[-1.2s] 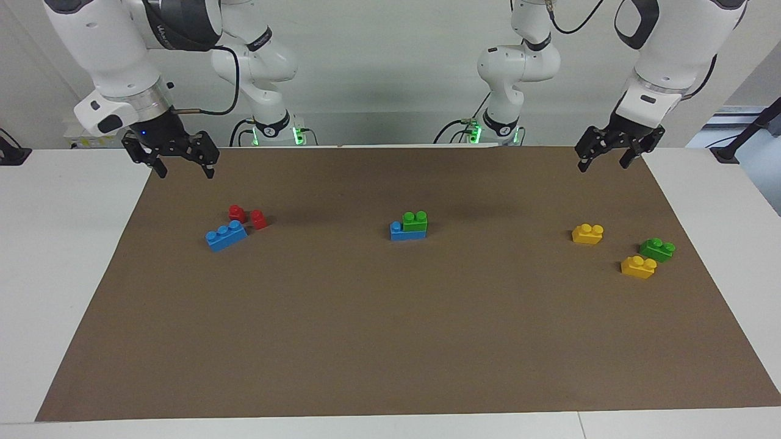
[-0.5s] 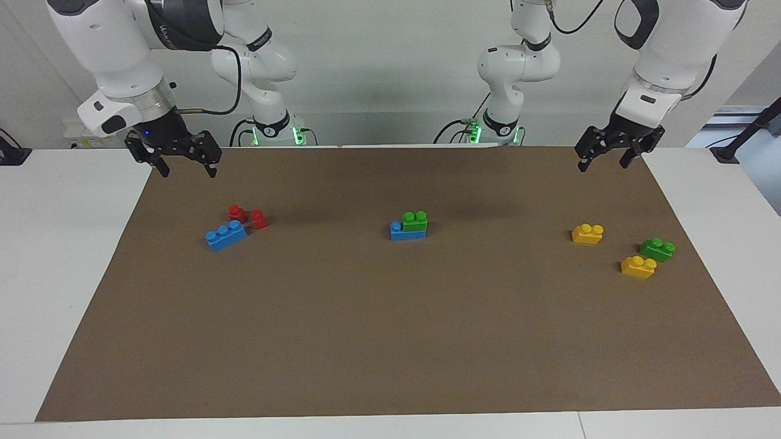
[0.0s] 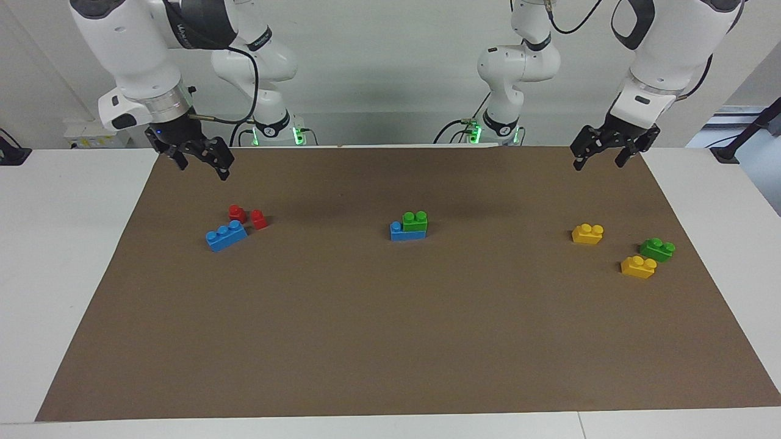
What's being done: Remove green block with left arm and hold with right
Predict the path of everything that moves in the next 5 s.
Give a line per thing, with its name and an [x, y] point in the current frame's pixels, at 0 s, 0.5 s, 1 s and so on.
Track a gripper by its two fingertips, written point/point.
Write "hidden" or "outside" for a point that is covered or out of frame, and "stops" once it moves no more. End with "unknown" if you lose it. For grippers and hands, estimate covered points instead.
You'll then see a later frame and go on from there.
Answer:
green block: [415, 221] [415, 221] [415, 221] [415, 221] [415, 221] [415, 221] [415, 221] [415, 221] [415, 222] [420, 217] [455, 201]
robot's left gripper: [580, 167]/[618, 164] [552, 173]/[584, 163] [500, 184]/[517, 162] [459, 200]/[460, 174] [434, 222]/[429, 195] [427, 226]/[420, 200] [425, 228]/[418, 203] [424, 234]/[417, 210] [421, 233]/[415, 212] [420, 230]/[417, 221] [462, 204]/[459, 195]
robot's right gripper: [190, 167]/[227, 177] [235, 165]/[260, 184] [299, 184]/[311, 211] [340, 206]/[347, 234] [370, 208]/[377, 235] [389, 214]/[395, 239] [393, 221]/[398, 246] [399, 232]/[400, 241] stops

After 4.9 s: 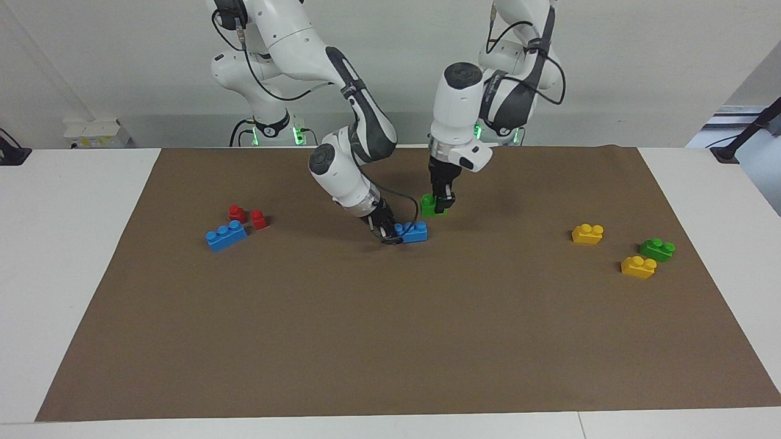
green block: [432, 205] [517, 195] [575, 226] [585, 260] [589, 280] [589, 288] stops
long blue block: [410, 233] [373, 238] [249, 243] [259, 250] [264, 254] stops
robot's left gripper: [442, 212]/[439, 203] [525, 204]/[524, 194] [582, 235]/[582, 225] [596, 272]/[596, 262] [593, 294]/[593, 284] [597, 302]/[597, 279] [612, 292]/[617, 265] [611, 239]/[634, 221] [601, 168]/[638, 162] [587, 153]/[624, 150] [584, 153]/[622, 150]
robot's right gripper: [399, 232]/[401, 241] [358, 240]/[361, 250] [236, 245]/[238, 256] [248, 255]/[250, 265] [254, 258]/[256, 268] [255, 255]/[258, 274] [226, 239]/[242, 260] [192, 193]/[229, 198] [170, 163]/[214, 164] stops

